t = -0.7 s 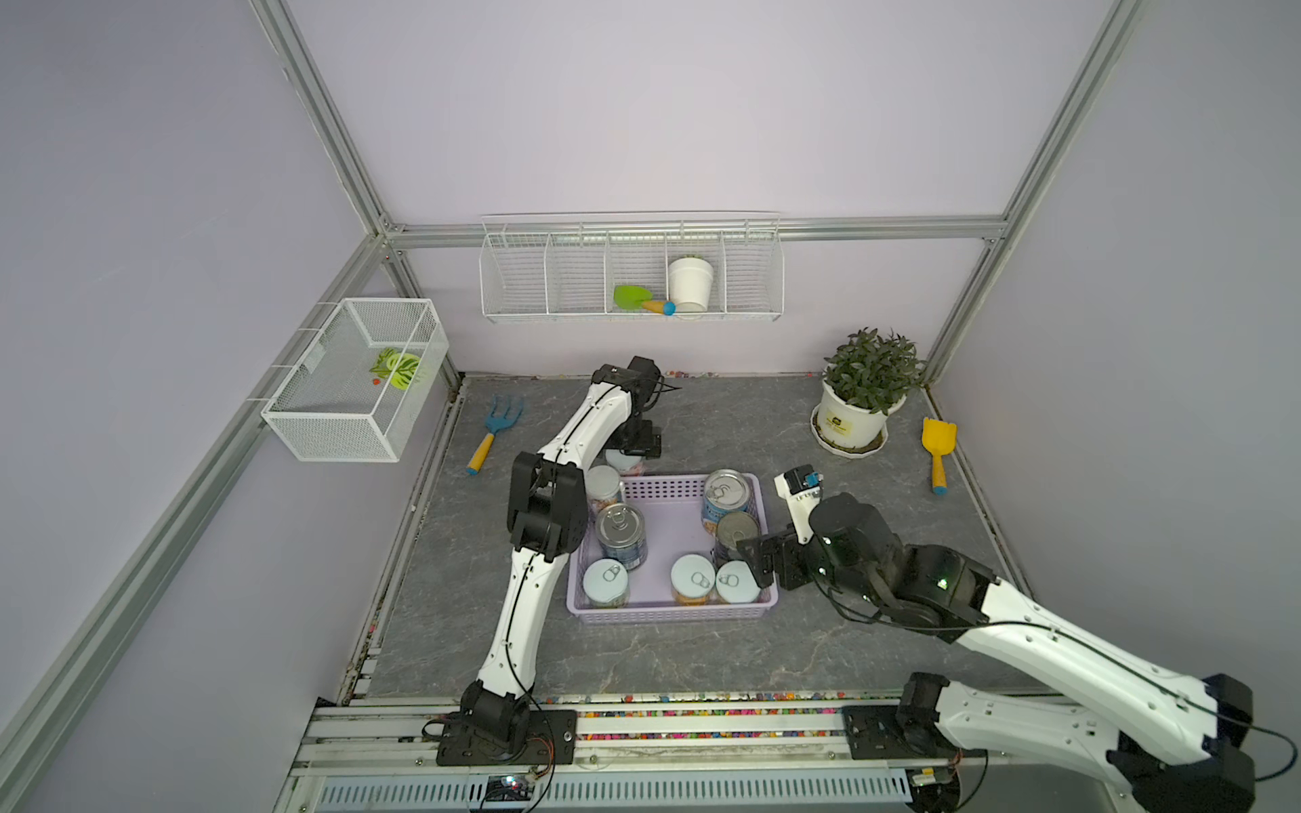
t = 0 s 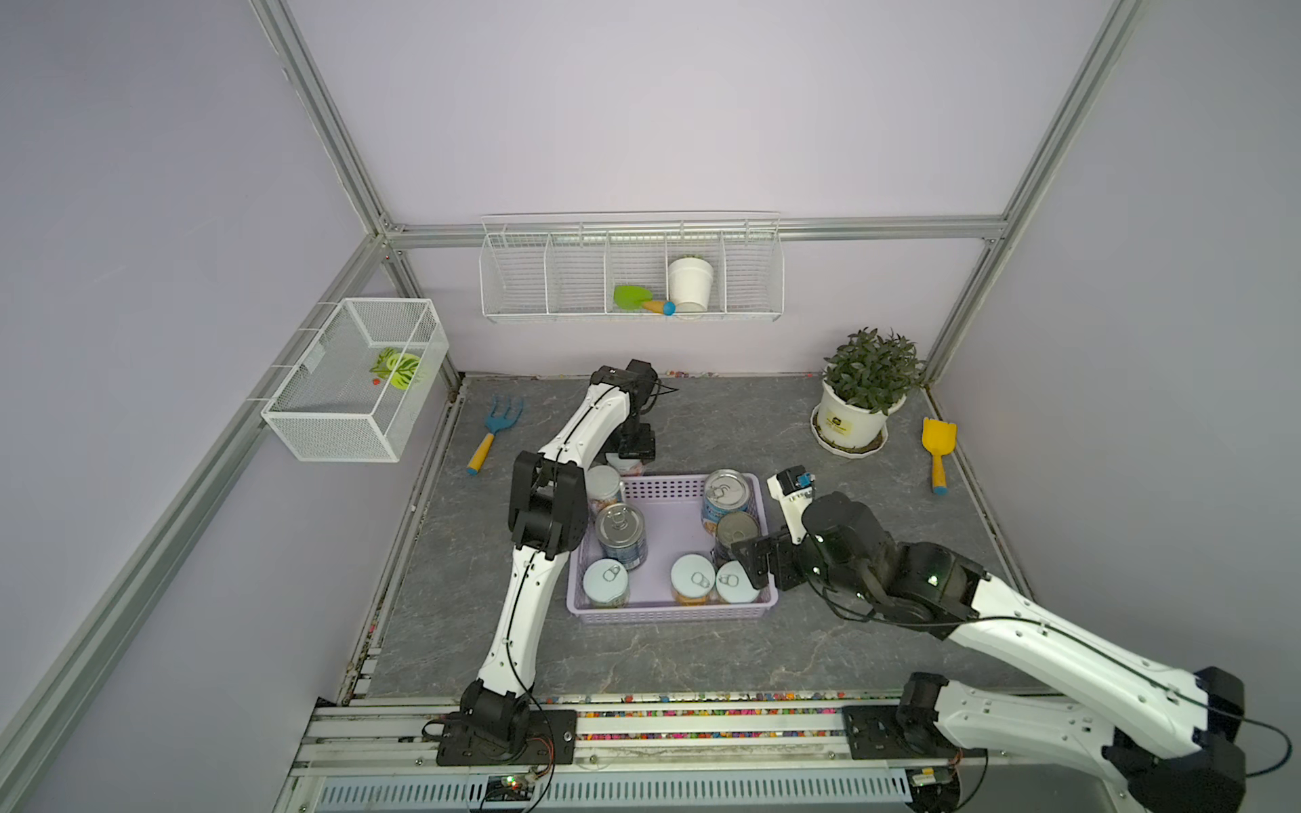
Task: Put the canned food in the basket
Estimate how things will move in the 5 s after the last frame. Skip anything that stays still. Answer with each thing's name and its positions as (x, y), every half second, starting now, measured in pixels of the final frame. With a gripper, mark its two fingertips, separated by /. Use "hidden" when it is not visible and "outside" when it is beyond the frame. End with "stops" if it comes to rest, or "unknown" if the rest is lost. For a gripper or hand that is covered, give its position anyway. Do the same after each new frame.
small pink can with white lid: (624, 459) (621, 448) (629, 436) (669, 459) (667, 490) (659, 509) stops
robot's left gripper: (610, 463)/(646, 463) (612, 464)/(648, 461) (598, 420)/(638, 414) (646, 453)/(689, 456) (650, 485)/(691, 490) (641, 505)/(681, 510) (642, 510)/(680, 514) (637, 509)/(684, 512) (636, 453)/(692, 454) (518, 486)/(576, 470) (455, 528)/(507, 495)
robot's right gripper: (733, 548)/(780, 531) (732, 548)/(779, 532) (732, 546)/(779, 530) (742, 538)/(790, 524) (742, 538)/(791, 524) (742, 538)/(790, 524) (740, 540)/(788, 525) (740, 539)/(789, 525) (793, 505)/(850, 500) (862, 506)/(921, 518) (874, 523)/(930, 536)

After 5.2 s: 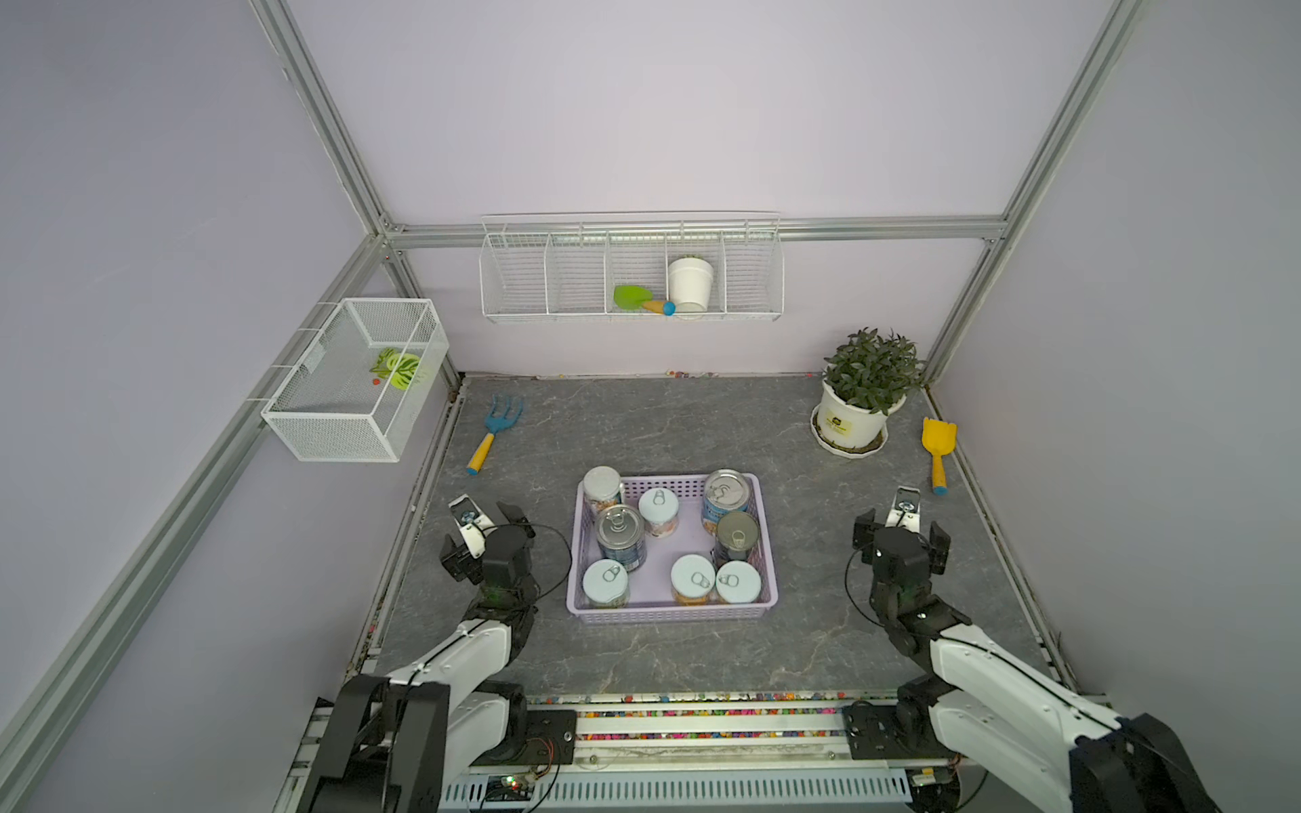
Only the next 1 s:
robot's left gripper: (449, 537)/(499, 506) (445, 518)/(492, 490) (478, 492)/(528, 478)
robot's right gripper: (875, 511)/(930, 525) (858, 492)/(910, 502) (844, 477)/(894, 483)

